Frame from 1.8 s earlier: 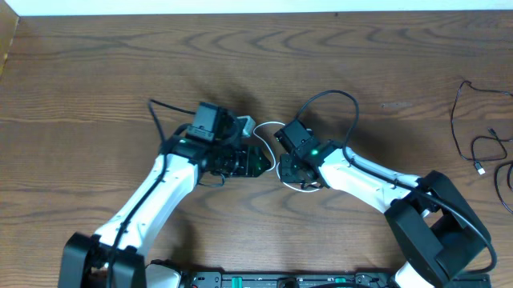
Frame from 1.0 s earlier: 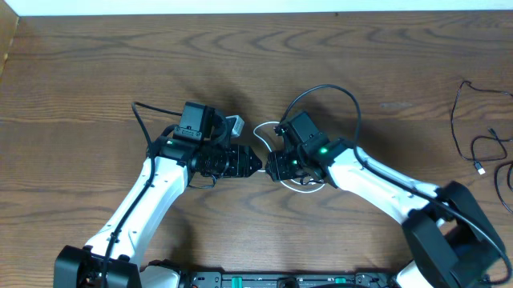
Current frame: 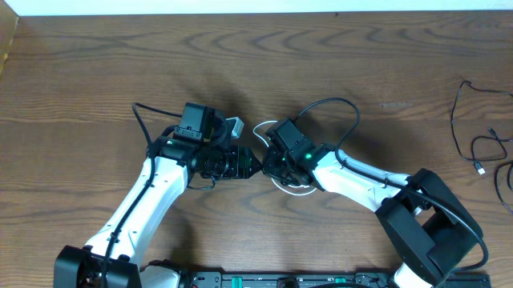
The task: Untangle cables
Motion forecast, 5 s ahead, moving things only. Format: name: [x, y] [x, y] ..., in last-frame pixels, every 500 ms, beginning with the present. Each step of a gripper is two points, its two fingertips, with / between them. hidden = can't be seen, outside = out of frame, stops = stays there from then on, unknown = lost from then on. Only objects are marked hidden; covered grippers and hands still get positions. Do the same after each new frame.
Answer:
white cable: [284, 159] [283, 155] [331, 148] [412, 139] [476, 133] [475, 136] stops
robot's left gripper: [242, 167]/[260, 167] [242, 167]/[260, 167] [242, 167]/[260, 167] [242, 167]/[260, 167] [242, 167]/[260, 167] [237, 153]/[256, 154] [177, 181]/[202, 173] [167, 196]/[191, 187] [145, 193]/[186, 182] stops
robot's right gripper: [264, 167]/[270, 170] [274, 162]/[274, 162] [295, 131]/[295, 131] [417, 98]/[417, 98] [486, 114]/[503, 126] [385, 96]/[400, 100] [332, 153]/[366, 149] [341, 155]/[379, 151] [357, 168]/[397, 161] [359, 176]/[401, 169] [360, 179]/[402, 171]

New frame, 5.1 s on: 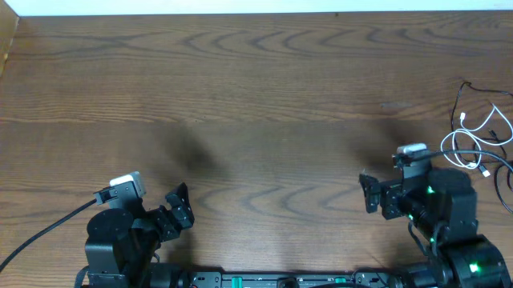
robot's left gripper: [142, 196]/[184, 185] [142, 196]/[184, 185] [142, 196]/[184, 186] [142, 196]/[185, 186] [142, 196]/[185, 186] [142, 196]/[185, 186] [142, 196]/[185, 186] [142, 196]/[185, 186] [143, 197]/[185, 187] [153, 179]/[190, 173] [152, 156]/[192, 157]
robot's right gripper: [362, 175]/[404, 165] [372, 172]/[420, 159] [375, 160]/[424, 148] [372, 166]/[417, 157] [381, 160]/[428, 156] [392, 158]/[436, 162] stops

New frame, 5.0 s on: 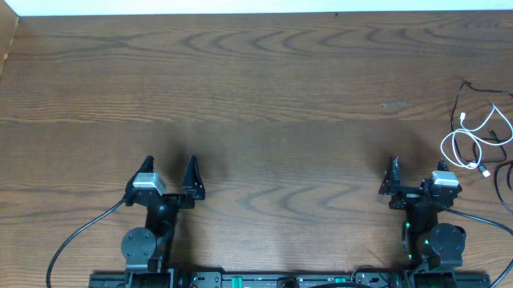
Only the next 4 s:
robot's left gripper: [152, 156]/[192, 157] [155, 160]/[197, 163] [155, 160]/[197, 163] [155, 160]/[197, 163] [157, 159]/[199, 164] stops

